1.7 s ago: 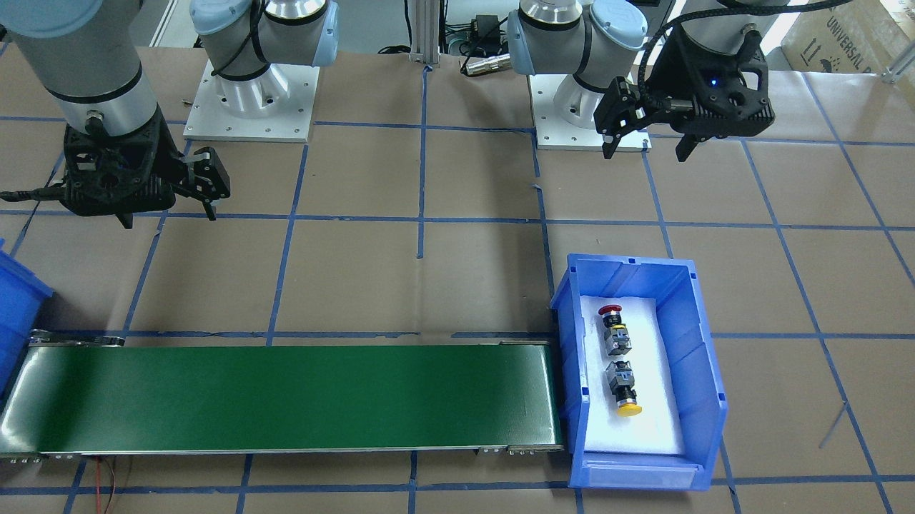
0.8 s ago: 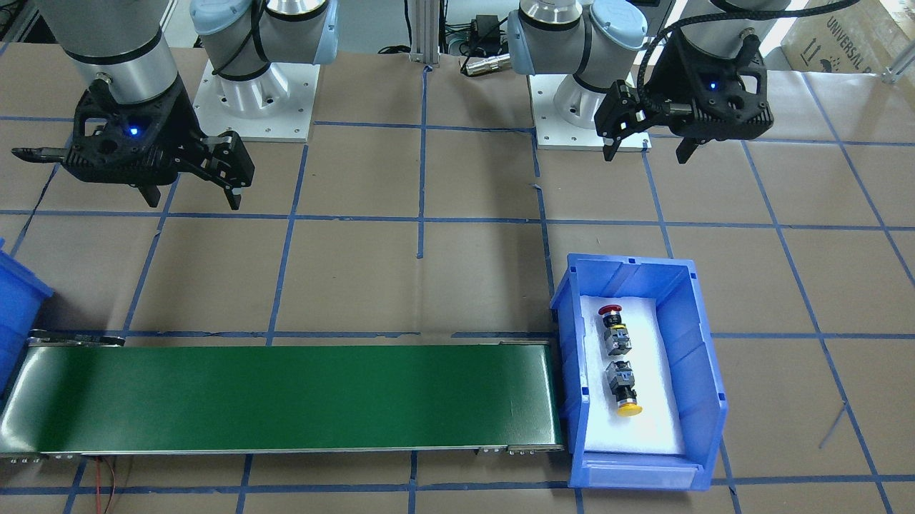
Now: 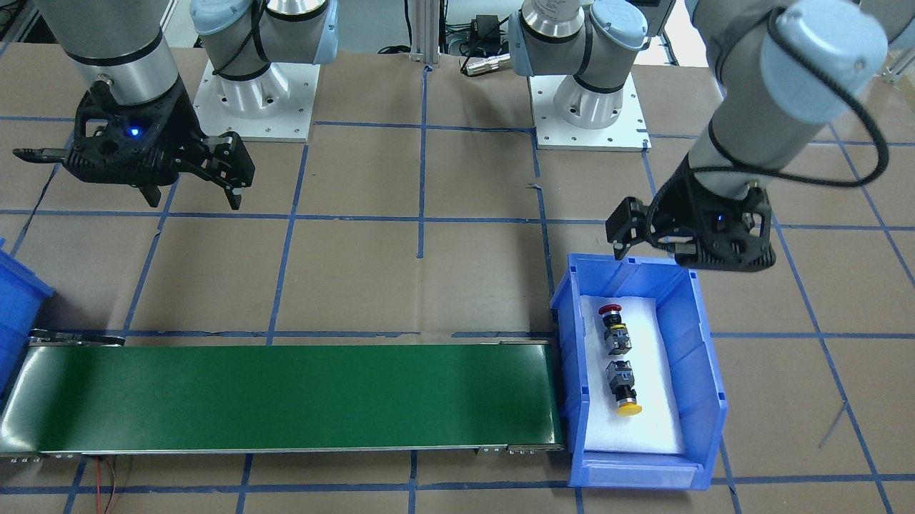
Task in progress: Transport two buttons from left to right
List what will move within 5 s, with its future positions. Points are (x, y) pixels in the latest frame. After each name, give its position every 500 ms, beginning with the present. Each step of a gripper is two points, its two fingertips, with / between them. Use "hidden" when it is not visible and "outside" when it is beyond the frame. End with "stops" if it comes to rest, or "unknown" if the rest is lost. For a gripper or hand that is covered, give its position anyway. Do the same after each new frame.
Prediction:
red-capped push button: (615, 330) (615, 330) (615, 330) (615, 330) (613, 325) (612, 321) (610, 317) hidden hidden (500, 373) (500, 374)
robot's left gripper: (684, 257)/(619, 253) (676, 327)/(617, 326) (654, 327)/(602, 327) (641, 326)/(594, 327) (626, 329)/(601, 329) (645, 326)/(626, 326) (603, 308)/(580, 304) (551, 323)/(532, 311) (515, 357)/(503, 339) (507, 374)/(500, 354) (503, 388)/(498, 369)
robot's right gripper: (235, 206)/(160, 204) (235, 206)/(161, 204) (236, 206)/(162, 203) (243, 203)/(169, 201) (272, 197)/(198, 199) (271, 202)/(197, 204) (262, 205)/(187, 206) (247, 208)/(172, 209) (214, 208)/(139, 206) stops

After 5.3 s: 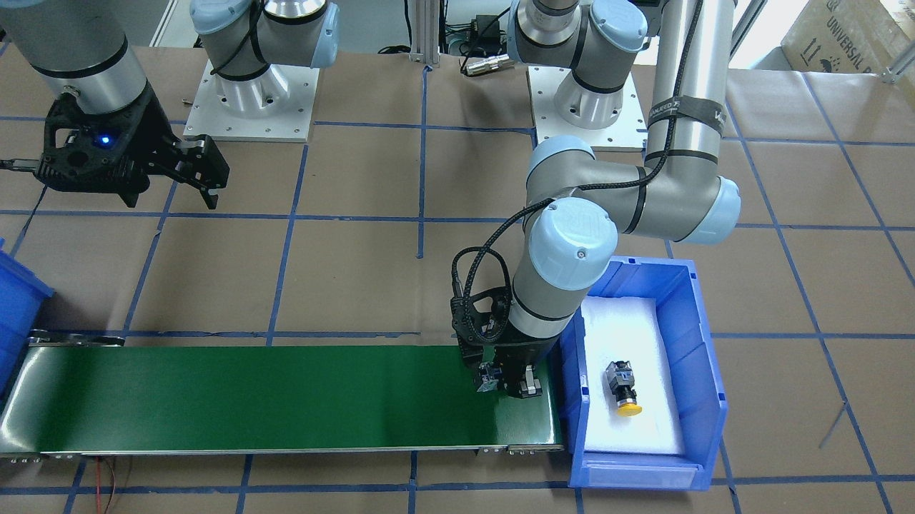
red-capped push button: (500, 376) (494, 374) (487, 373) (479, 373) (469, 373) (462, 373) (453, 373) (444, 373) (434, 373) (424, 374) (415, 374)
yellow-capped push button: (623, 388) (623, 388) (623, 388) (623, 388) (623, 388) (623, 388) (623, 388) (624, 387) (627, 371) (630, 354) (611, 340)
robot's left gripper: (502, 386)/(497, 366) (503, 385)/(494, 352) (526, 384)/(494, 332) (609, 368)/(551, 333) (663, 363)/(601, 346) (658, 361)/(601, 356) (660, 364)/(607, 364) (637, 370)/(601, 371) (626, 372)/(606, 373) (640, 351)/(621, 352) (616, 314)/(593, 311)

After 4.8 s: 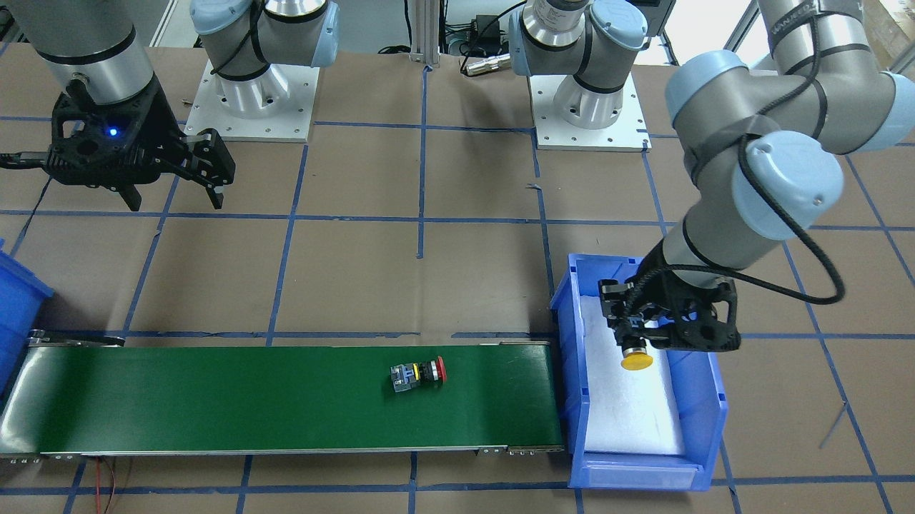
red-capped push button: (417, 374) (408, 374) (399, 374) (389, 374) (379, 374) (370, 374) (360, 374) (350, 375) (341, 376) (330, 376) (320, 376)
yellow-capped push button: (632, 343) (563, 333) (521, 341) (497, 359) (496, 362) (505, 375) (501, 380) (491, 382) (482, 384) (472, 384) (461, 384)
robot's left gripper: (633, 324)/(611, 323) (576, 312)/(554, 304) (533, 345)/(520, 327) (516, 369)/(512, 348) (513, 368)/(509, 349) (524, 388)/(519, 368) (525, 391)/(518, 367) (548, 388)/(523, 333) (622, 274)/(570, 229) (638, 171)/(573, 145) (642, 158)/(575, 148)
robot's right gripper: (218, 204)/(141, 206) (221, 205)/(146, 207) (223, 206)/(149, 208) (224, 207)/(150, 209) (223, 208)/(149, 210) (215, 207)/(141, 208) (211, 213)/(135, 216) (215, 216)/(139, 220) (217, 234)/(143, 246) (214, 272)/(143, 299) (209, 310)/(140, 349)

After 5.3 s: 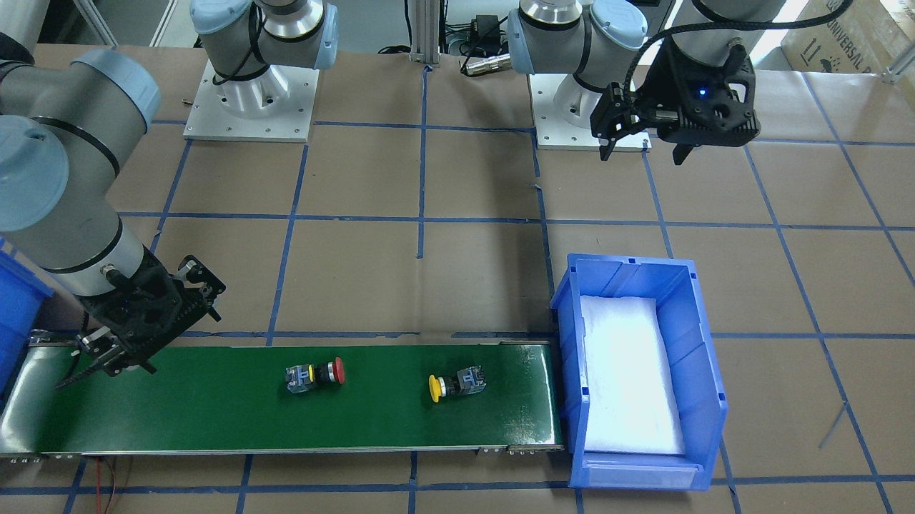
red-capped push button: (315, 376) (305, 376) (295, 376) (285, 376) (276, 376) (267, 376) (258, 376) (243, 378) (226, 383) hidden hidden
yellow-capped push button: (456, 384) (447, 384) (438, 384) (428, 384) (418, 384) (409, 384) (399, 384) (390, 385) (380, 385) (371, 385) (361, 385)
robot's right gripper: (214, 319)/(153, 366) (223, 338)/(170, 393) (232, 346)/(190, 406) (240, 342)/(202, 401) (249, 344)/(215, 401) (253, 351)/(223, 408) (254, 352)/(225, 406) (254, 351)/(229, 400) (233, 368)/(222, 388) (154, 357)/(139, 378) outside

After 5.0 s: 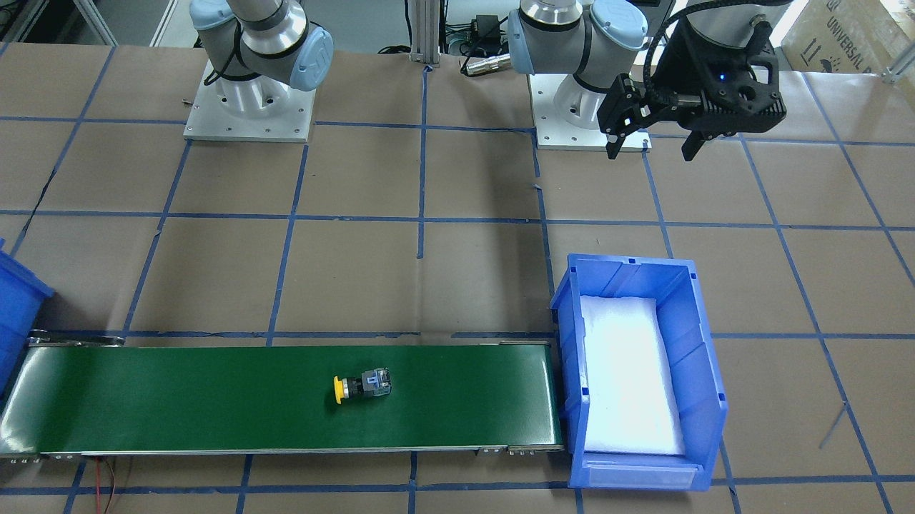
yellow-capped push button: (362, 385) (352, 385) (343, 385) (334, 385) (324, 385) (314, 385) (305, 386) (295, 387) (286, 387) (276, 387) (267, 387)

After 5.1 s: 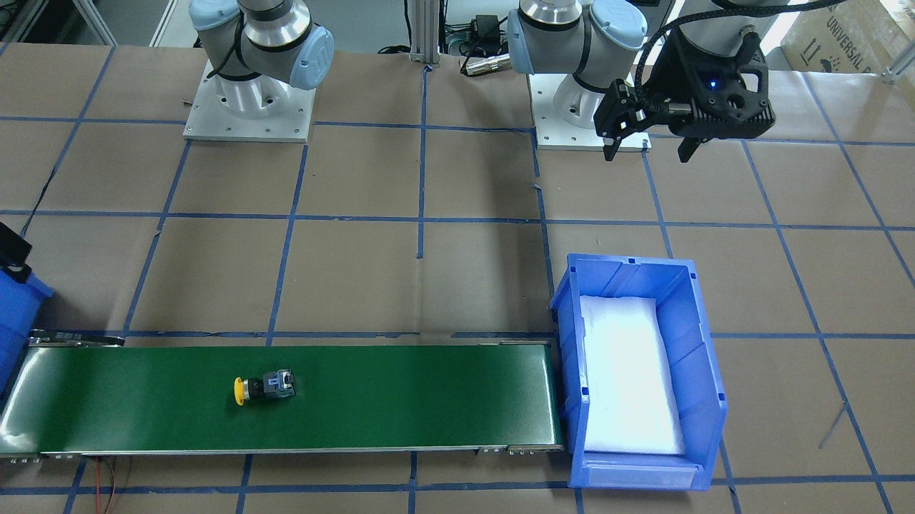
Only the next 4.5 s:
yellow-capped push button: (265, 387) (255, 387) (245, 387) (235, 387) (225, 387) (214, 387) (204, 387) (194, 387) (184, 387) (176, 387)
robot's right gripper: (20, 279)/outside (101, 289)/(26, 284) (134, 290)/(59, 285) (144, 287)/(69, 289) (151, 287)/(75, 305) (152, 306)/(81, 343) (155, 335)/(98, 389) (152, 355)/(110, 410) (158, 356)/(118, 417) (165, 352)/(128, 412)

